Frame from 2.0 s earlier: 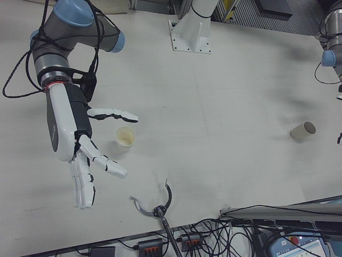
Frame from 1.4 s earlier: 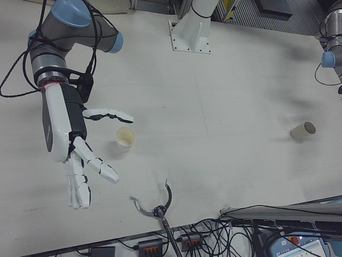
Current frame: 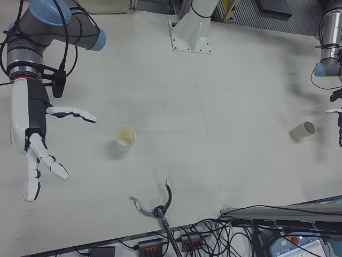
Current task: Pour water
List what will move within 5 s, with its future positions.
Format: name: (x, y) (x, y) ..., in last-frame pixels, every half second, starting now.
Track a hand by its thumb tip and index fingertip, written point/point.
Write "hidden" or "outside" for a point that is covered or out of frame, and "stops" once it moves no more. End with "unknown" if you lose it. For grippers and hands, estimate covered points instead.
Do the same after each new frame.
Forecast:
grey-brown cup: (303, 130) (303, 130) (303, 130) (303, 130) (303, 130) (303, 130) (303, 130) (303, 129) (309, 127) (321, 122) (329, 119)
left robot hand: (97, 120)/(68, 178) (95, 120)/(66, 177) (93, 119)/(64, 175) (91, 119)/(63, 174) (91, 119)/(64, 174) (92, 119)/(65, 174) (92, 119)/(67, 174) (92, 116)/(66, 173) (96, 116)/(71, 173) (106, 119)/(80, 174) (114, 122)/(89, 171)
right robot hand: (326, 112)/(341, 145) (317, 114)/(336, 145) (308, 116)/(329, 146) (302, 118)/(324, 147) (301, 120)/(323, 148) (299, 121)/(320, 150) (296, 120)/(311, 151) (298, 121)/(302, 142) (305, 119)/(305, 134) (317, 114)/(319, 129) (325, 110)/(327, 126)

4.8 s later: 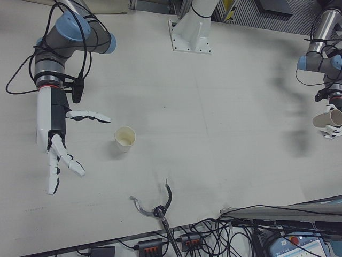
left robot hand: (111, 120)/(84, 174) (118, 123)/(95, 167) (125, 125)/(105, 159) (130, 124)/(113, 158) (133, 124)/(117, 158) (135, 125)/(119, 159) (137, 125)/(121, 160) (137, 126)/(121, 160) (136, 126)/(122, 159) (138, 128)/(124, 159) (142, 130)/(132, 158)

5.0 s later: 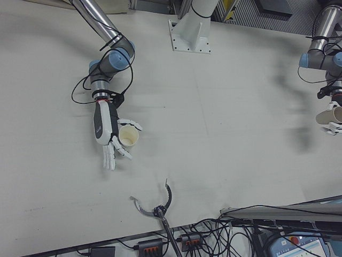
white paper cup: (129, 138) (131, 136) (136, 132) (155, 116) (176, 98) (212, 73) (225, 72) (229, 66) (231, 62) (228, 63) (217, 61)
grey-brown cup: (331, 116) (334, 114) (332, 112) (315, 105) (294, 97) (259, 85) (240, 77) (230, 75) (223, 74) (224, 75) (237, 82)
left robot hand: (142, 130)/(132, 158) (144, 129)/(134, 152) (148, 126)/(139, 145) (165, 111)/(158, 133) (184, 93)/(182, 118) (218, 66)/(227, 85) (236, 63)/(250, 77) (238, 59)/(251, 72) (238, 56)/(250, 69) (235, 57)/(246, 71) (225, 55)/(236, 69)
right robot hand: (327, 108)/(330, 123) (330, 107)/(332, 122) (329, 104)/(331, 119) (309, 96)/(310, 111) (287, 87)/(286, 102) (253, 74)/(249, 89) (235, 68)/(231, 85) (225, 65)/(219, 81) (218, 64)/(210, 79) (219, 66)/(212, 81) (232, 73)/(227, 88)

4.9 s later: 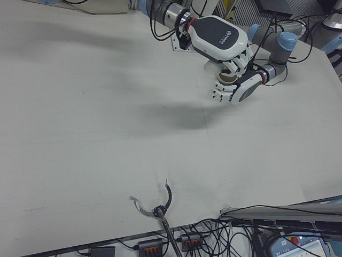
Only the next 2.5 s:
white paper cup: (224, 62) (191, 58) (157, 54) (130, 86) (103, 119) (88, 138)
grey-brown cup: (227, 79) (275, 96) (324, 113) (330, 114) (334, 114) (336, 115)
left robot hand: (232, 56)/(244, 69) (200, 50)/(207, 68) (167, 45)/(171, 66) (143, 79)/(138, 99) (119, 116)/(105, 132) (106, 137)/(87, 151)
right robot hand: (221, 69)/(216, 85) (270, 87)/(267, 102) (319, 105)/(318, 120) (326, 106)/(326, 121) (330, 106)/(331, 121) (333, 107)/(335, 122)

